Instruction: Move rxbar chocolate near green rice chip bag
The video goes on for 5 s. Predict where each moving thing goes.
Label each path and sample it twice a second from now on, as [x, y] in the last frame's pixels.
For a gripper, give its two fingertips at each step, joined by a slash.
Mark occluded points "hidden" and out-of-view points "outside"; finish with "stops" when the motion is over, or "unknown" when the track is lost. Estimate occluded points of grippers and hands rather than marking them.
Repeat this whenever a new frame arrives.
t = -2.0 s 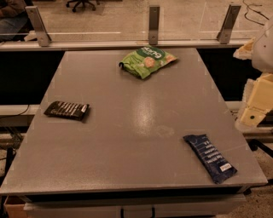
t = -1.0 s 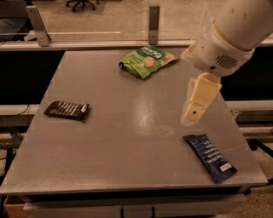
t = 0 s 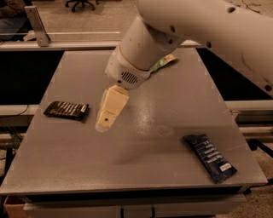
black rxbar chocolate bar: [67, 111] [67, 111] [67, 111] [67, 111] [67, 110] [67, 110] [67, 109] [69, 101] [69, 86] [66, 80] [66, 80]
robot gripper: [101, 129]/[107, 71] [78, 127]/[90, 76] [64, 124]/[80, 79] [61, 125]/[74, 91] [63, 120]/[68, 100] [64, 116]/[66, 103] [64, 115]/[66, 103] [66, 107]/[68, 94] [66, 93]/[69, 78] [63, 86]/[67, 71] [63, 87]/[67, 72]

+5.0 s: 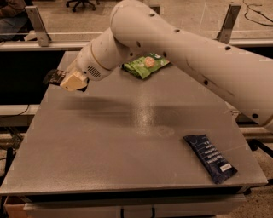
black rxbar chocolate bar: [66, 80] [77, 80] [102, 83] [129, 86] [146, 89] [156, 88] [168, 89] [168, 85] [169, 82] [168, 80] [166, 80]
robot gripper: [63, 87]/[67, 72] [74, 87]/[77, 72] [99, 89]/[102, 73] [126, 92]/[128, 76] [143, 95]/[145, 78] [153, 94]/[155, 77] [165, 95]/[166, 78] [166, 91]/[167, 76] [166, 87]/[168, 73] [165, 85]/[168, 71] [162, 88]/[169, 66]

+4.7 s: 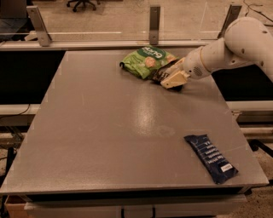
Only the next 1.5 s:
robot gripper: [163, 85]/[166, 71] [162, 89]/[171, 63] [166, 90]/[178, 56] [173, 88]/[188, 48]

